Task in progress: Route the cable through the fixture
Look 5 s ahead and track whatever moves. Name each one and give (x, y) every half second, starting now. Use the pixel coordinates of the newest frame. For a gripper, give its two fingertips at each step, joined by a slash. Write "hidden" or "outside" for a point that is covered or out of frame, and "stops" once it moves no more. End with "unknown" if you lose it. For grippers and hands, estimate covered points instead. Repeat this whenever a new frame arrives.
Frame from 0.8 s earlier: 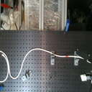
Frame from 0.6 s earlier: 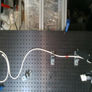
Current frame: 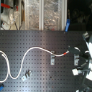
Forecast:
white cable with red band: (37, 48) (36, 47) (36, 46) (35, 46) (35, 46) (34, 46) (34, 45) (34, 45) (34, 45) stops
robot's right gripper: (84, 58)/(84, 57) (81, 59)/(81, 58) (77, 60)/(77, 59) (74, 60)/(74, 59) (70, 59)/(71, 58) (70, 60)/(70, 59) (65, 58)/(65, 57) (66, 60)/(66, 59) (65, 58)/(66, 57) (65, 58)/(65, 57) (64, 55)/(64, 54)

